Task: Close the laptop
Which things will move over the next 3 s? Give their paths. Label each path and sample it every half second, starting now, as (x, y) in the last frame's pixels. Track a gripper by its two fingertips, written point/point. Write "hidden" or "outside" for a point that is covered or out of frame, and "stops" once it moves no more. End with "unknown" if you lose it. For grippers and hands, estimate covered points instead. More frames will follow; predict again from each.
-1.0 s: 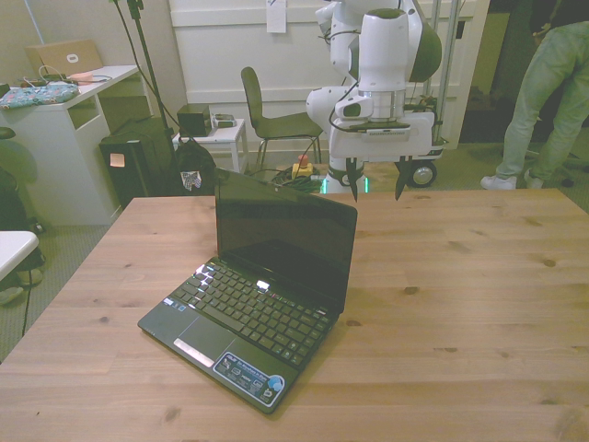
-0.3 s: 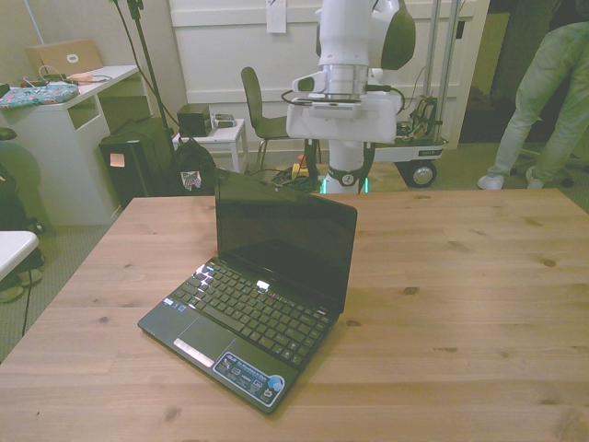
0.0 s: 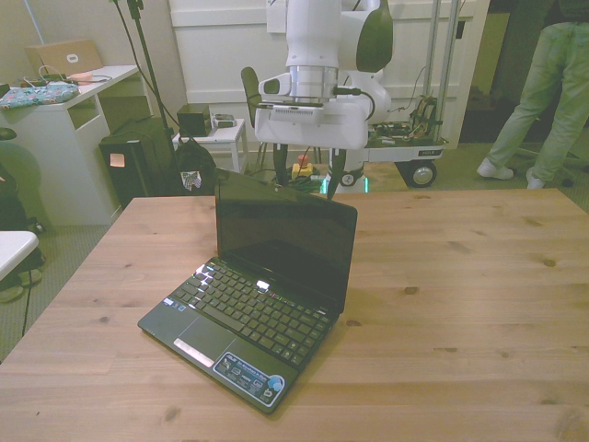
black laptop: (257, 291) (257, 291) (257, 291) (256, 291) (251, 300) (242, 321) (238, 330)
gripper: (287, 193)/(326, 198) (279, 202)/(318, 209) (282, 200)/(311, 206) (271, 195)/(286, 199) (242, 201)/(242, 201) (201, 234)/(201, 234) (202, 276)/(202, 276)

